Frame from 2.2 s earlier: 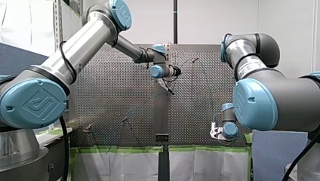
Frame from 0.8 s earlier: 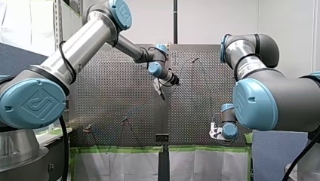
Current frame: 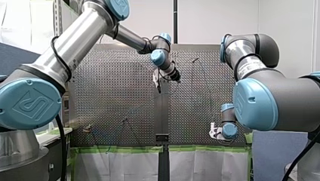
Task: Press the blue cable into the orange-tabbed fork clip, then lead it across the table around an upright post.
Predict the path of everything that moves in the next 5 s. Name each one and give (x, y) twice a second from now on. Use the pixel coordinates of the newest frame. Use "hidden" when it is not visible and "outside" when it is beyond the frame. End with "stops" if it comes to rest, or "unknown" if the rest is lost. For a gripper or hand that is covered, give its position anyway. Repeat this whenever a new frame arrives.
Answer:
robot's left gripper: (178, 78) (175, 70) (179, 57) (184, 53) (186, 51) (185, 51) (181, 52) (175, 54) (173, 54) (172, 54) (171, 45)

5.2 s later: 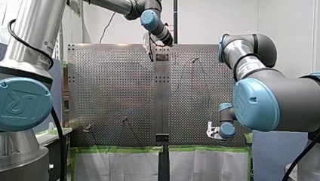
robot's left gripper: (170, 41) (169, 42) (170, 64) (167, 73) (163, 81) (159, 87) (157, 94) (153, 100) (147, 106) (142, 111) (136, 115)

